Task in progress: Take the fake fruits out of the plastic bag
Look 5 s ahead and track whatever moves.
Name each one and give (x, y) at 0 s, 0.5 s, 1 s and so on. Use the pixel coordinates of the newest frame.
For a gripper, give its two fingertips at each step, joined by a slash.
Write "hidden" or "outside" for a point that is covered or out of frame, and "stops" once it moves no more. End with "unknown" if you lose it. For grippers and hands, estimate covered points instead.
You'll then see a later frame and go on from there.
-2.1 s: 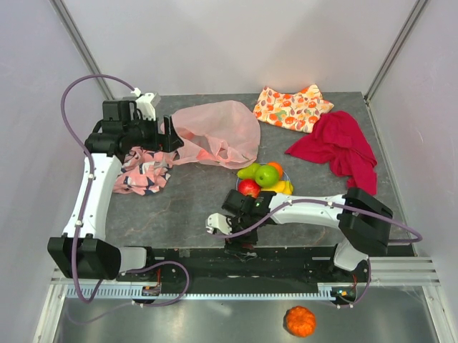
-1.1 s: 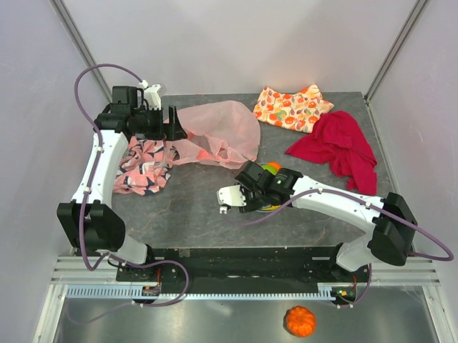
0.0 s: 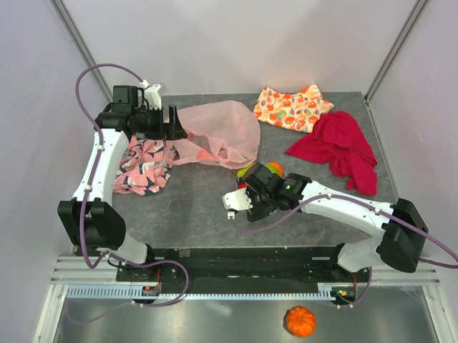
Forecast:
pink plastic bag: (216, 134) (216, 134) (215, 134) (209, 130) (201, 120) (199, 125) (198, 168) (198, 180) (191, 181) (191, 176) (191, 174)
green grape bunch: hidden hidden hidden hidden (212, 129) (207, 139) (193, 169) (192, 172) hidden hidden hidden
pink and navy patterned cloth: (142, 168) (142, 168) (142, 168) (141, 167) (140, 164) (139, 164) (134, 164) (133, 161) stops
robot's left gripper: (168, 135)/(186, 135) (162, 139)/(182, 140) (166, 155)/(183, 155) (179, 143)/(179, 143) (168, 116)/(168, 116) (170, 100)/(170, 100) (168, 167)/(168, 167) (163, 190)/(163, 190) (160, 200)/(160, 200) (156, 209)/(156, 209) (158, 210)/(158, 210)
robot's right gripper: (262, 204)/(255, 180) (229, 157)/(237, 131) (232, 160)/(239, 141) (242, 121)/(242, 121) (233, 83)/(233, 83) (228, 83)/(228, 83) (235, 120)/(242, 116) (200, 152)/(201, 148) (195, 183)/(197, 177) (181, 179)/(196, 166) (181, 174)/(190, 168)

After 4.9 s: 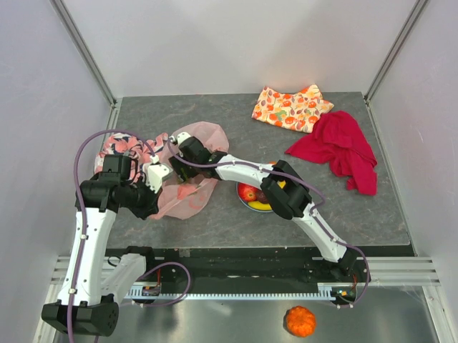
pink plastic bag: (191, 172) (191, 178) (190, 180) (191, 173) (194, 169) (198, 164) (200, 162) stops
dark purple round fruit: (266, 195) (266, 195) (266, 195) (266, 195) (266, 195) (266, 195) (265, 196) (264, 196) (264, 197) (243, 225) (223, 246)
green grape bunch: hidden hidden (182, 165) (217, 161) (254, 157) (282, 153) hidden hidden hidden hidden hidden
robot's left gripper: (158, 210)/(158, 210) (158, 210)/(158, 210) (161, 205)/(161, 205) (165, 186)/(165, 186) (166, 179)/(166, 179) (170, 171)/(170, 171) (172, 165)/(172, 165) (171, 165)/(171, 165) (171, 164)/(171, 164) (171, 164)/(171, 164) (164, 162)/(179, 167)
robot's right gripper: (179, 176)/(193, 166) (192, 175)/(192, 175) (185, 161)/(185, 161) (224, 154)/(224, 154) (261, 159)/(261, 159) (289, 148)/(289, 148) (297, 164)/(297, 164) (292, 172)/(292, 172) (285, 179)/(285, 179) (284, 195)/(290, 178) (273, 194)/(277, 170)

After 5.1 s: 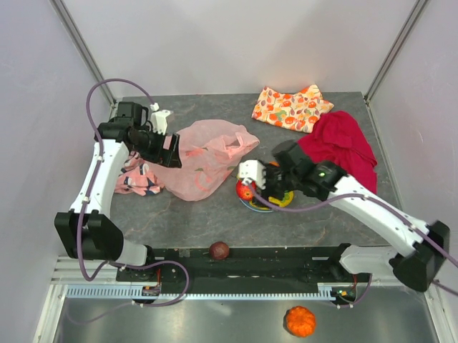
dark purple round fruit: (219, 250) (219, 250) (219, 250) (223, 243) (234, 225) (232, 225) (208, 250) (205, 250) hidden hidden hidden
robot's left gripper: (162, 159)/(181, 165) (150, 142)/(171, 146) (144, 145)/(166, 150) (145, 145)/(166, 149) (148, 148)/(169, 152) (151, 149)/(170, 152) (150, 146)/(169, 148) (147, 143)/(167, 146) (146, 142)/(167, 145) (149, 142)/(169, 145) (151, 140)/(170, 142)
robot's right gripper: (257, 205)/(257, 181) (216, 245)/(211, 222) (216, 258)/(210, 238) (217, 253)/(214, 244) (233, 221)/(232, 212) (259, 198)/(259, 198) (238, 231)/(232, 208) (202, 264)/(193, 243) (203, 258)/(197, 238) (214, 237)/(210, 225) (260, 206)/(256, 193)

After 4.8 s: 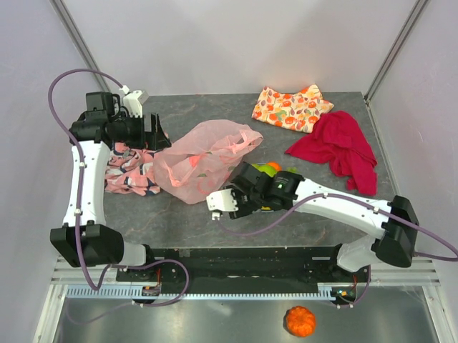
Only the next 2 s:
robot's right gripper: (244, 206)/(240, 193) (267, 206)/(263, 194) (268, 207)/(261, 190) (268, 207)/(261, 188) (267, 207)/(260, 185)

